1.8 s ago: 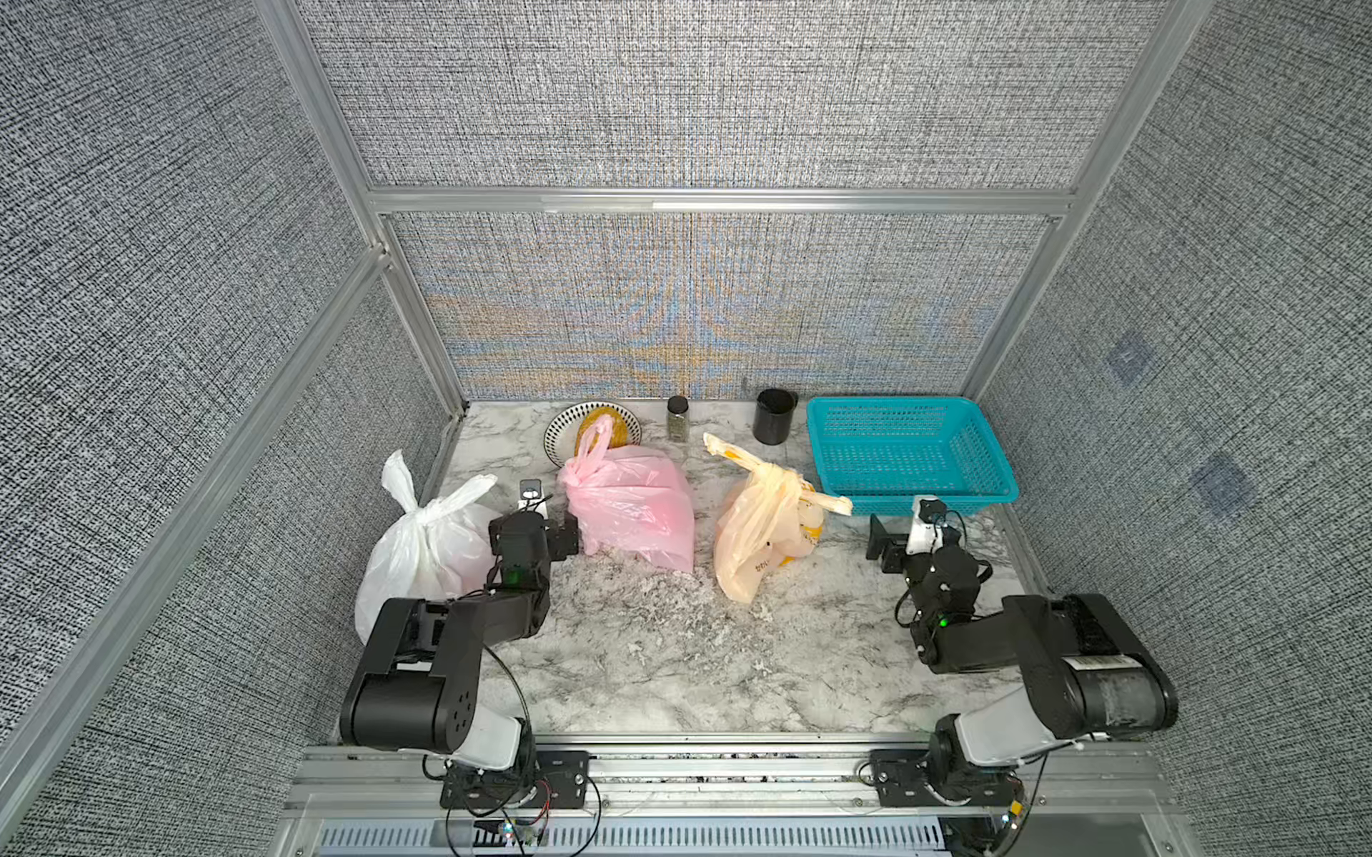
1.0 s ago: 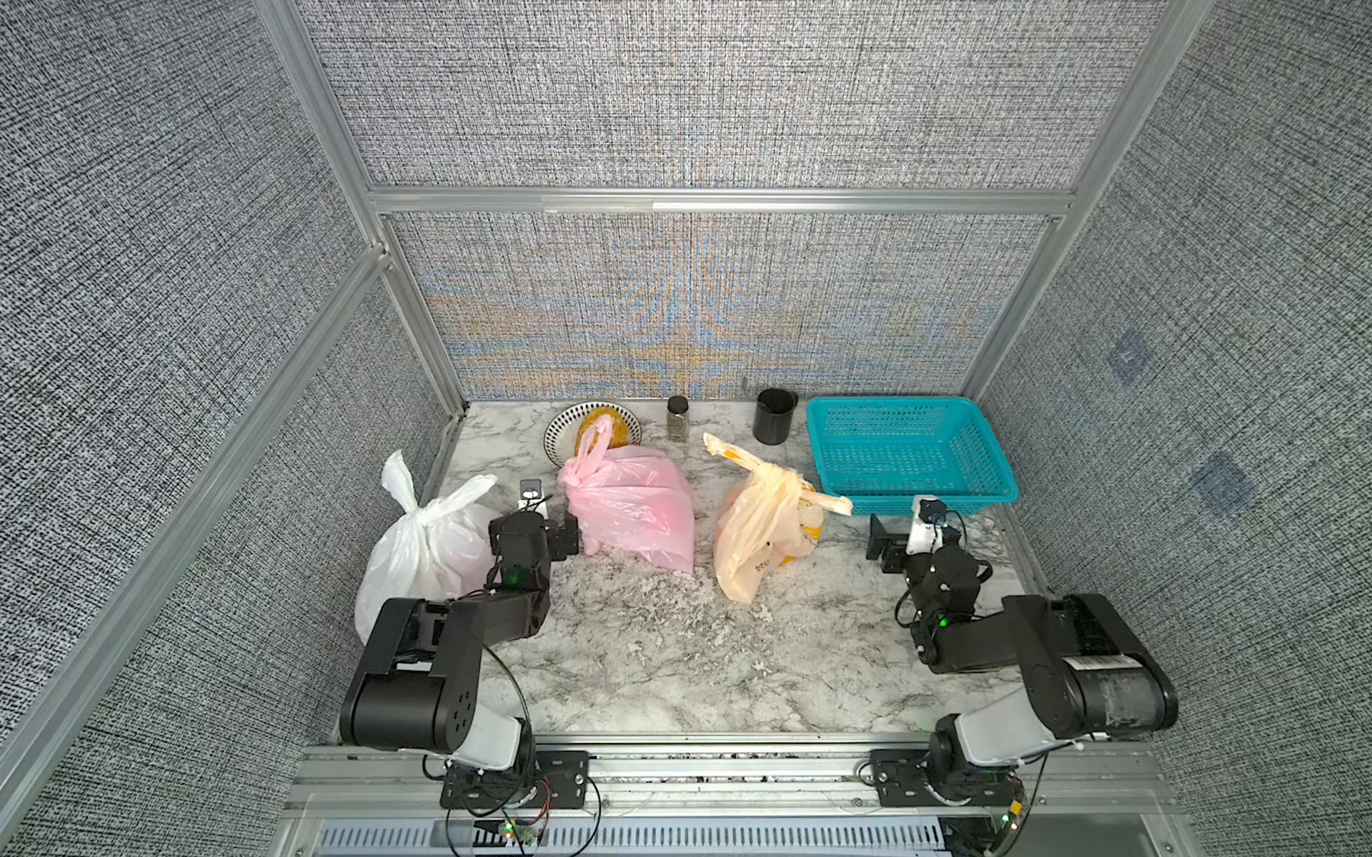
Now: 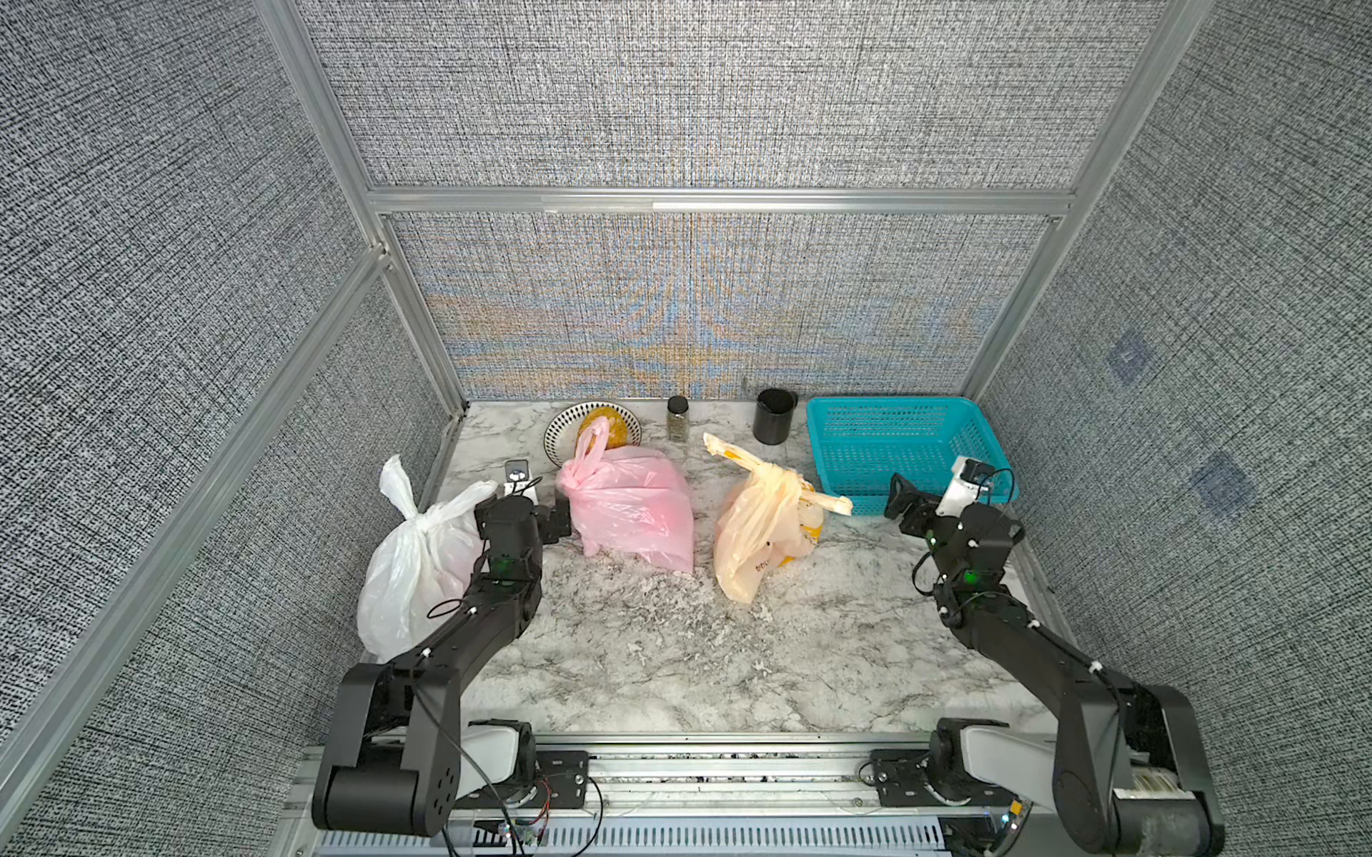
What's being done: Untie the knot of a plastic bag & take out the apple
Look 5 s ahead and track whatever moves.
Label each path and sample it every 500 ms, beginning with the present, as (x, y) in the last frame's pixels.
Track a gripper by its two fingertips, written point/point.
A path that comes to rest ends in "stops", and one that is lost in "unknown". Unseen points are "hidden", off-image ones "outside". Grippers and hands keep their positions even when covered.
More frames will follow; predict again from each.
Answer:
yellow plastic bag: (767, 523) (767, 523) (765, 531) (757, 546) (757, 546) (757, 546) (755, 538) (749, 538) (743, 537) stops
robot's left gripper: (498, 498)/(555, 494) (556, 464)/(614, 466) (696, 475)/(747, 492) (739, 490)/(773, 503) (736, 489)/(776, 508) (735, 532)/(774, 553) (751, 524)/(755, 527) (750, 522)/(751, 523) (725, 508)/(726, 508) (696, 501)/(698, 501) (722, 501)/(723, 502)
robot's right gripper: (895, 476)/(944, 488) (844, 447)/(885, 452) (789, 472)/(815, 463) (782, 502)/(804, 492) (779, 527)/(802, 516) (778, 528)/(800, 518) (780, 529)/(802, 519) (764, 520)/(785, 508) (777, 508)/(777, 507) (800, 518)/(800, 517) (752, 497)/(768, 488)

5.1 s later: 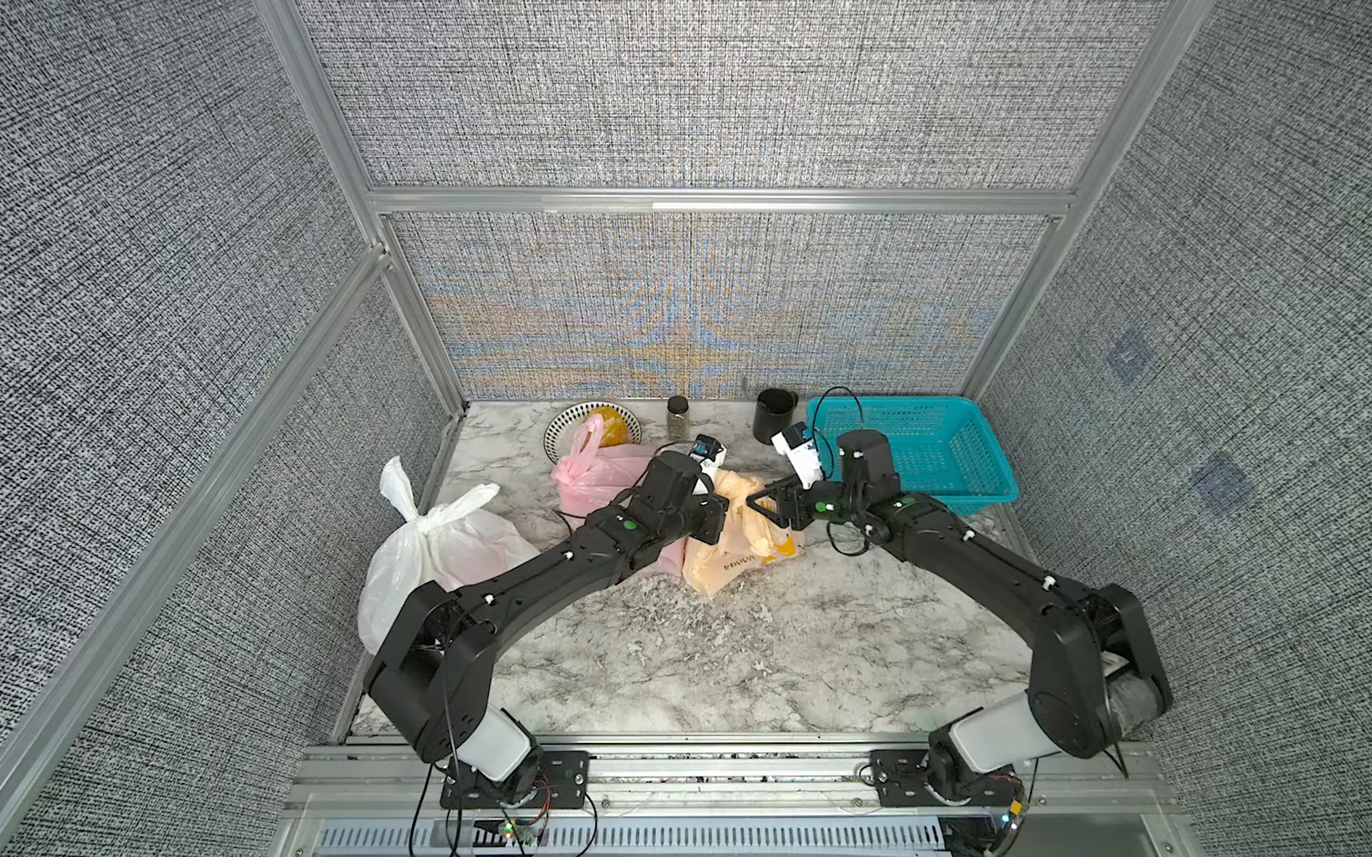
robot's left gripper: (722, 502)/(723, 502) (720, 505)/(721, 505) (714, 497)/(715, 498) (709, 480)/(734, 490) (732, 471)/(759, 490) (753, 493)/(771, 517) (766, 516)/(767, 517) (737, 501)/(738, 502) (737, 480)/(738, 481) (751, 442)/(752, 443) (753, 455)/(754, 456)
robot's right gripper: (748, 499)/(764, 490) (771, 500)/(771, 499) (805, 526)/(805, 526) (807, 527)/(808, 527) (802, 525)/(802, 525) (799, 526)/(800, 526) (801, 529)/(801, 529) (810, 537)/(811, 537) (815, 560)/(815, 559) (808, 555)/(827, 549) (812, 505)/(834, 497)

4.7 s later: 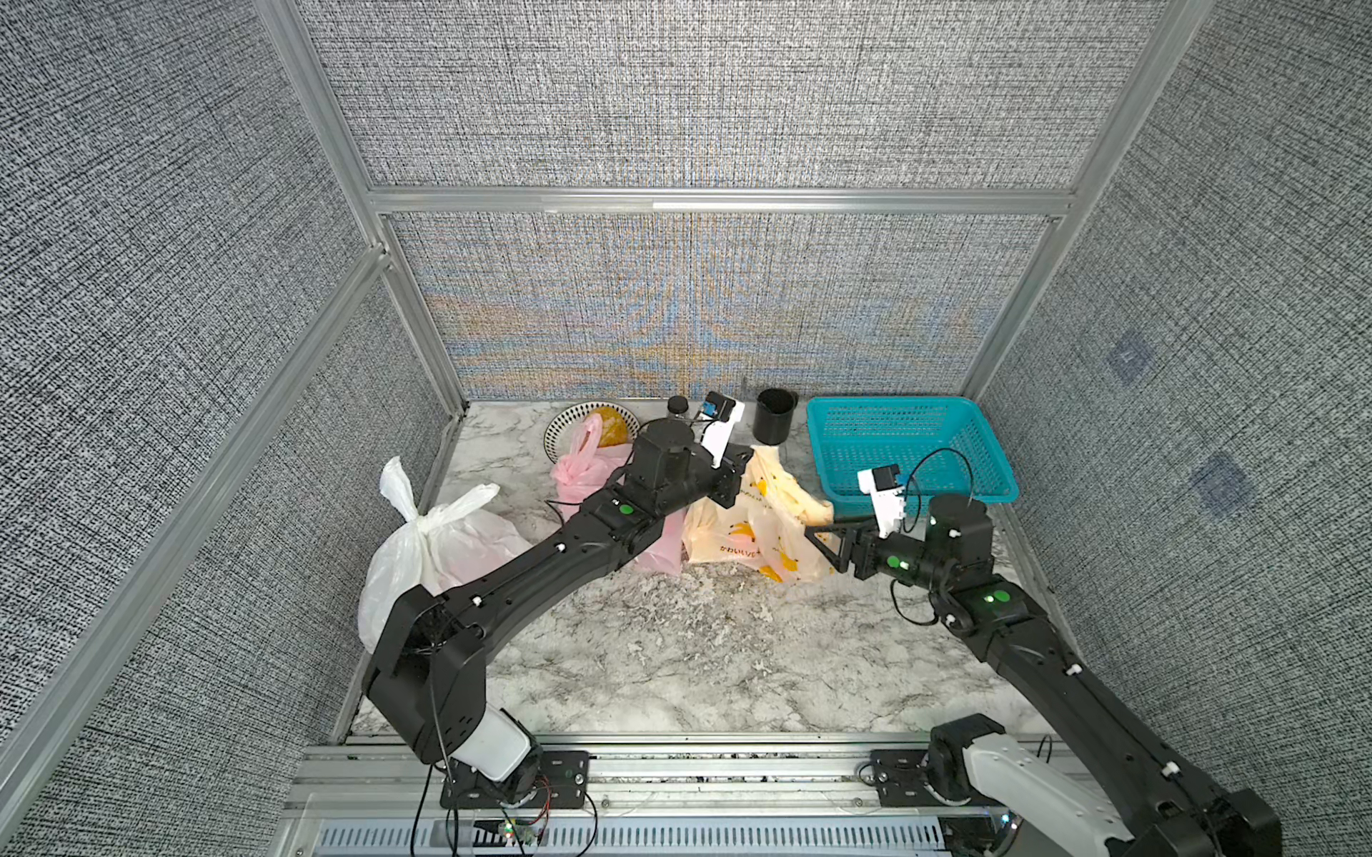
robot's left gripper: (750, 449)/(751, 450) (757, 455)/(757, 456) (763, 456)/(764, 456) (755, 444)/(756, 444) (735, 445)/(765, 459) (734, 510)/(772, 524) (752, 514)/(753, 514) (746, 510)/(747, 510) (757, 503)/(758, 504) (730, 511)/(731, 511) (673, 514)/(674, 514)
robot's right gripper: (806, 531)/(826, 524) (809, 503)/(831, 494) (807, 506)/(816, 501) (822, 546)/(823, 545) (804, 565)/(805, 565) (791, 560)/(791, 560) (783, 572)/(783, 571) (795, 533)/(812, 527) (751, 512)/(775, 498) (789, 510)/(830, 506) (840, 534)/(882, 542)

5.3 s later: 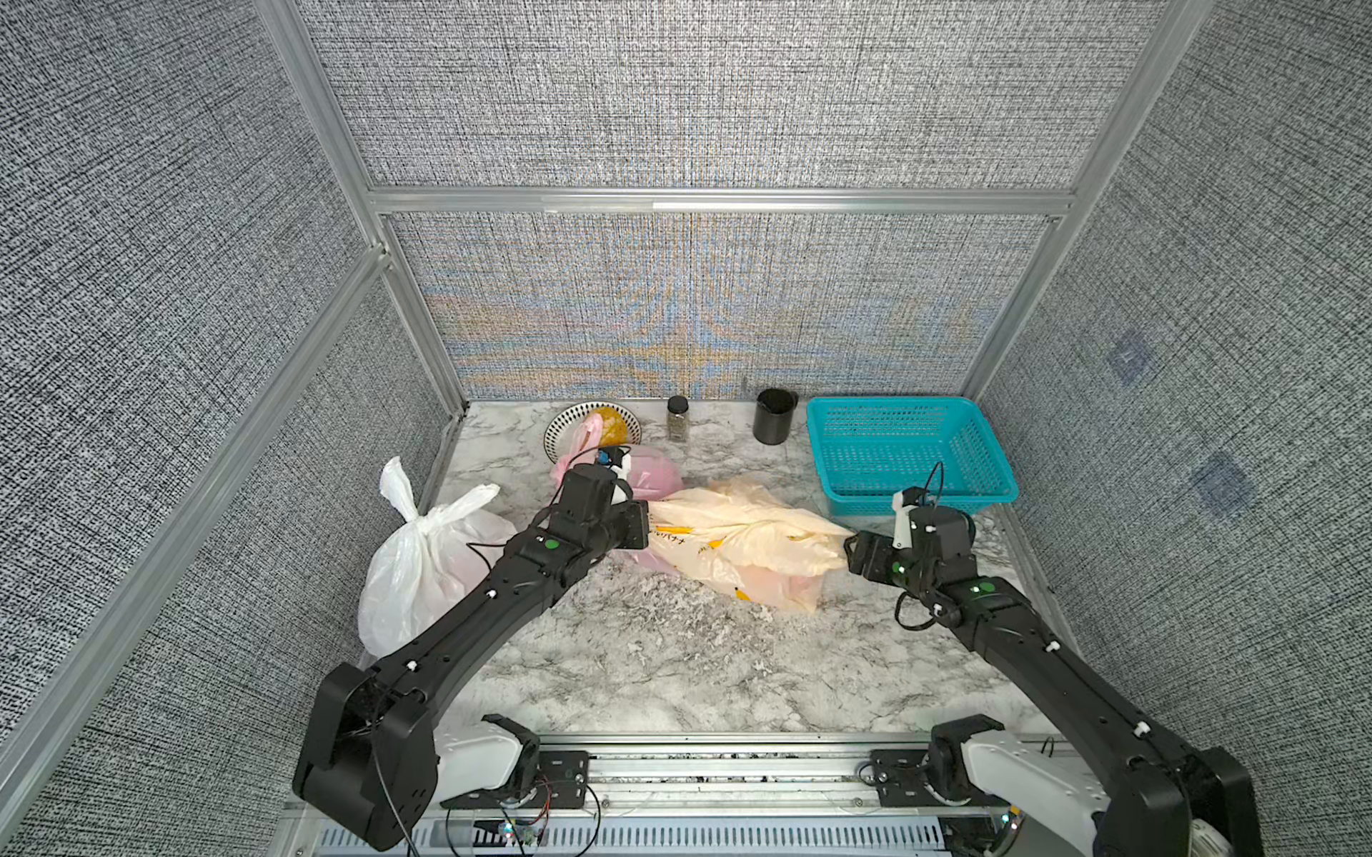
yellow plastic bag: (750, 544) (752, 542) (765, 538) (746, 542) (746, 542) (742, 540) (732, 537) (752, 534) (764, 550) (780, 560) (792, 564)
orange-red apple: hidden hidden hidden hidden hidden hidden (750, 557) (771, 555) (784, 557) (798, 556) (807, 555)
robot's left gripper: (643, 512)/(643, 512) (636, 519)/(652, 519) (666, 489)/(704, 507) (710, 453)/(749, 491) (726, 470)/(757, 512) (747, 482)/(748, 484) (741, 469)/(742, 469) (717, 436)/(718, 436) (681, 475)/(682, 475) (703, 482)/(704, 482) (725, 487)/(726, 487)
robot's right gripper: (848, 543)/(889, 553) (853, 542)/(892, 553) (841, 517)/(881, 522) (844, 512)/(885, 512) (841, 505)/(882, 502) (775, 509)/(801, 494) (724, 515)/(745, 500) (778, 598)/(803, 587) (811, 597)/(840, 598) (815, 586)/(854, 592) (794, 553)/(833, 553)

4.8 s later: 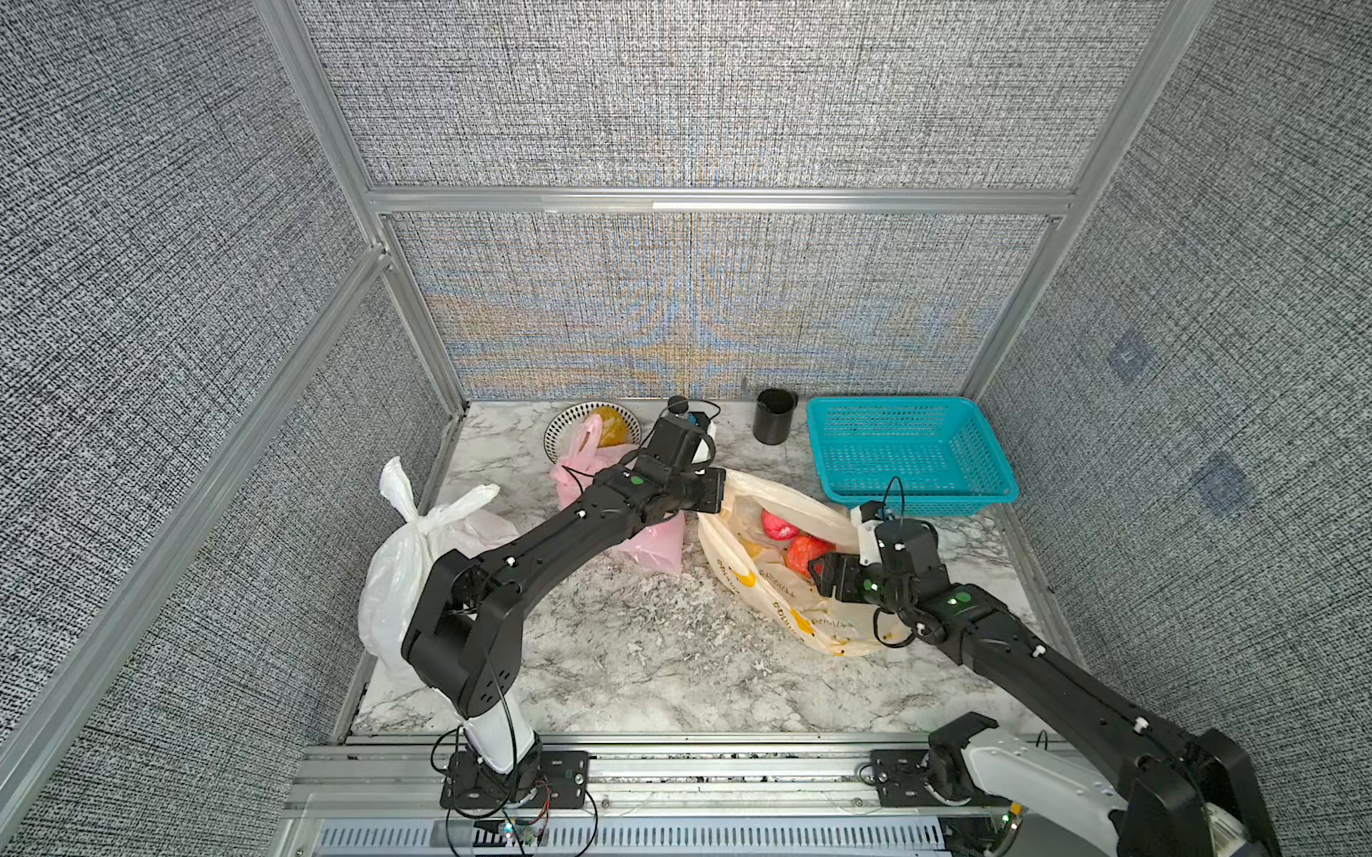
orange-red apple: (806, 555) (807, 556) (808, 557) (803, 553) (797, 548) (795, 550) (794, 556) (793, 562) (793, 562) (806, 524) (826, 462)
robot's right gripper: (809, 566)/(848, 570) (786, 553)/(825, 553) (793, 553)/(837, 553) (788, 556)/(825, 555) (791, 544)/(817, 543) (786, 552)/(809, 549) (788, 578)/(817, 575) (780, 567)/(818, 565) (778, 562)/(804, 561) (775, 539)/(800, 535) (810, 461)/(835, 463)

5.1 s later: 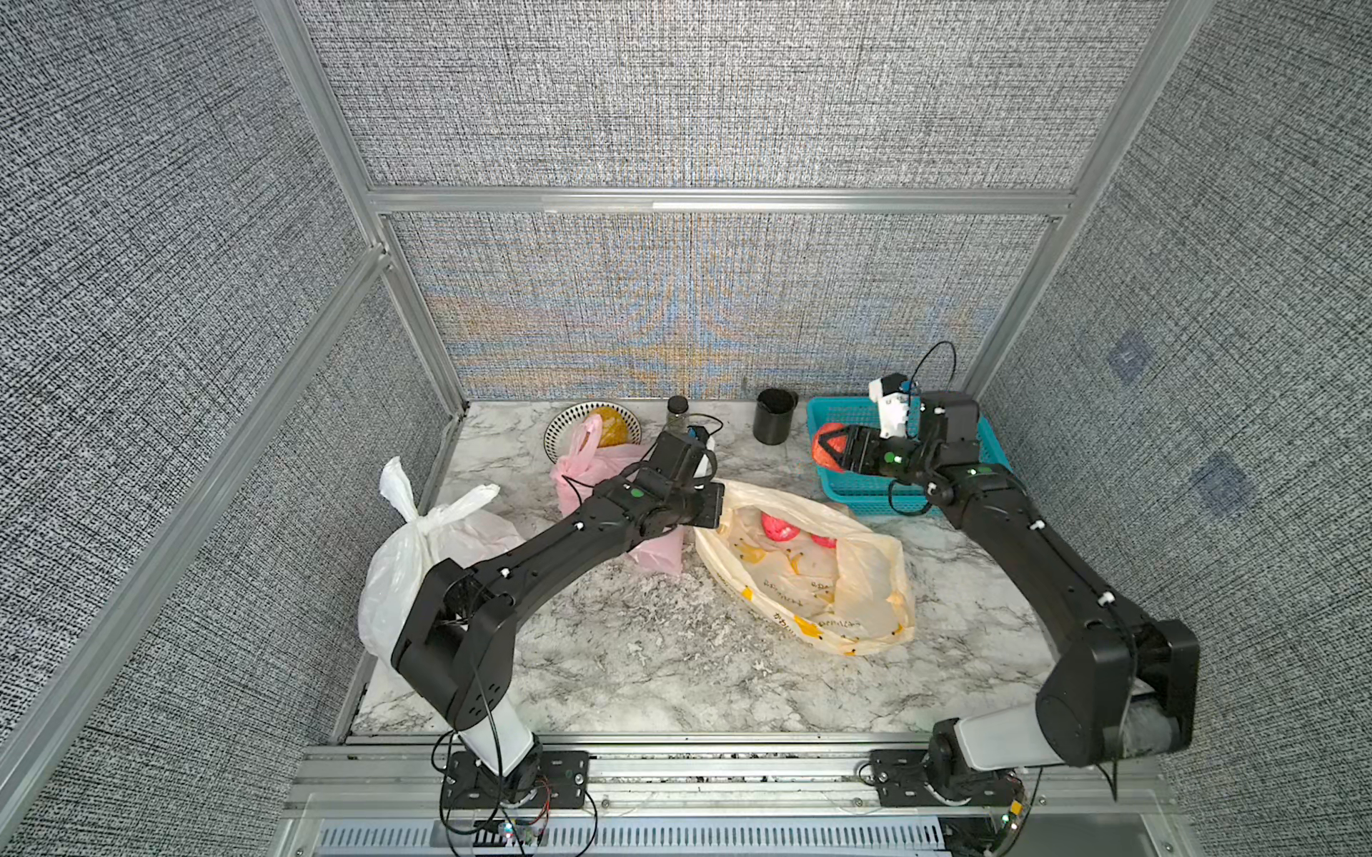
robot's right gripper: (821, 440)/(846, 443) (830, 425)/(855, 430) (830, 445)/(857, 451) (831, 438)/(866, 445) (811, 429)/(850, 430) (771, 535)/(800, 520) (761, 541)/(795, 533) (763, 521)/(805, 515) (761, 518)/(802, 514) (763, 517)/(795, 514) (757, 520)/(788, 514)

